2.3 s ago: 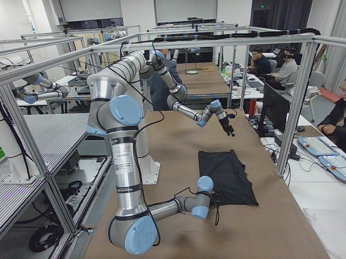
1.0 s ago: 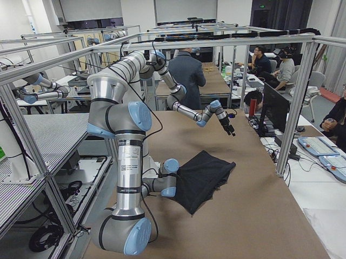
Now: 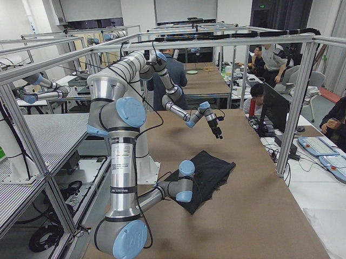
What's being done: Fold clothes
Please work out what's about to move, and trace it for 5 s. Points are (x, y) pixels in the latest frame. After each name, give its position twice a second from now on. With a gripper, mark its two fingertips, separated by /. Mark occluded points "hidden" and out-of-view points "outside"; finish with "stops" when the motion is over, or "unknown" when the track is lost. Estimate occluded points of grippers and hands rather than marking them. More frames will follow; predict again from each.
black garment: (197, 181) (197, 181) (197, 181) (197, 181) (197, 181) (198, 180) (201, 179) (204, 178) (212, 177) (217, 176) (218, 176)
left gripper: (189, 194)/(187, 193) (193, 194)/(191, 193) (197, 195)/(196, 194) stops
right gripper: (217, 138)/(222, 139) (210, 144)/(213, 144) (203, 149)/(205, 149) (200, 151)/(202, 151) (201, 151)/(202, 151) (205, 152)/(206, 151) (212, 152)/(213, 151) (220, 152)/(221, 151) (232, 153)/(233, 152) (241, 155)/(242, 154) (245, 155)/(247, 155)

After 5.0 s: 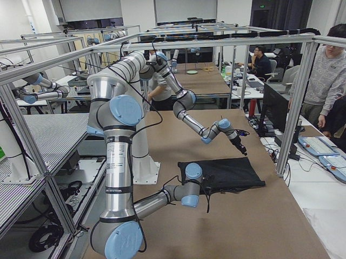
left gripper: (197, 195)/(196, 194) (205, 185)/(204, 184) (213, 181)/(212, 180) (221, 178)/(219, 177) (226, 178)/(224, 177) (226, 181)/(225, 180) (227, 184)/(225, 183) (232, 190)/(230, 190) (247, 203)/(245, 203) (251, 202)/(248, 203) (243, 193)/(241, 193)
right gripper: (245, 155)/(247, 155) (248, 151)/(250, 150) (246, 148)/(247, 147) (242, 145)/(244, 144) (240, 143)/(241, 142) stops

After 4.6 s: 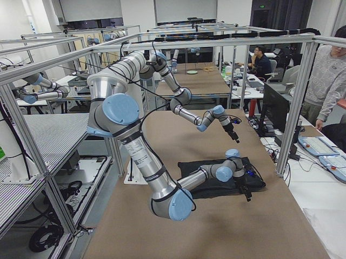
left gripper: (250, 201)/(248, 201) (240, 190)/(238, 190) (239, 188)/(237, 188) (241, 187)/(239, 187) (242, 189)/(240, 189) (242, 191)/(240, 191) (244, 193)/(242, 193) (246, 195)/(244, 195) (249, 196)/(246, 197) (245, 200)/(243, 200) (241, 203)/(239, 204)

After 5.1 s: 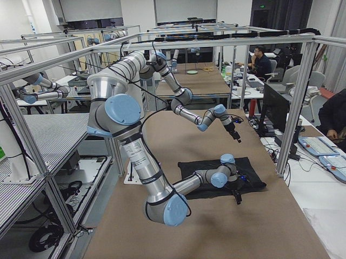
left gripper: (240, 204)/(238, 205) (232, 196)/(230, 196) (224, 188)/(222, 188) (224, 188)/(222, 188) (225, 189)/(224, 189) (228, 189)/(227, 189) (235, 183)/(233, 184) (242, 178)/(240, 178) (246, 177)/(245, 177) (249, 177)/(247, 178) (252, 178)/(250, 179)
right gripper: (239, 142)/(241, 142) (239, 142)/(241, 142) (239, 142)/(241, 142) (240, 142)/(241, 142) (240, 142)/(241, 142) (240, 141)/(242, 141) (240, 136)/(242, 135) (240, 130)/(242, 130) (240, 128)/(242, 128) stops

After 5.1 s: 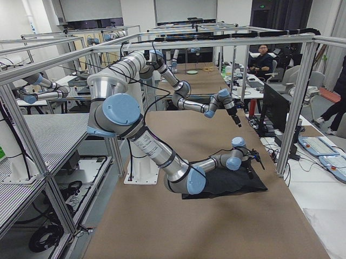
left gripper: (253, 179)/(251, 179) (252, 183)/(250, 183) (251, 187)/(249, 188) (251, 191)/(249, 192) (252, 194)/(250, 195) (249, 191)/(247, 191) (236, 185)/(233, 183) (216, 185)/(213, 182) (195, 190)/(193, 185) (184, 194)/(181, 188) (184, 198)/(182, 193)
right gripper: (240, 127)/(241, 126) (240, 127)/(241, 126) (240, 127)/(241, 126) (240, 127)/(241, 126) (240, 127)/(241, 127) (239, 128)/(241, 127) (235, 130)/(238, 130) (226, 135)/(232, 136) (220, 141)/(225, 140) (217, 141)/(223, 141) (217, 142)/(223, 142)

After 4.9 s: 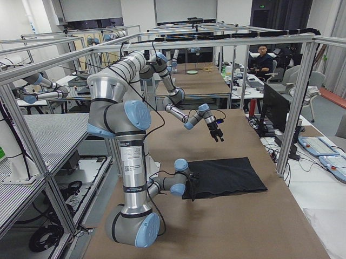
left gripper: (184, 198)/(182, 192) (185, 197)/(183, 194) (185, 195)/(184, 194) (186, 191)/(185, 190) (186, 188)/(185, 187) (186, 186)/(185, 185) (185, 184)/(184, 183) stops
right gripper: (217, 141)/(223, 141) (217, 143)/(222, 142) (217, 144)/(222, 143) (217, 144)/(222, 143) (211, 145)/(216, 145) (197, 149)/(202, 148) (184, 153)/(188, 152) (178, 157)/(182, 155) (177, 159)/(181, 158) stops

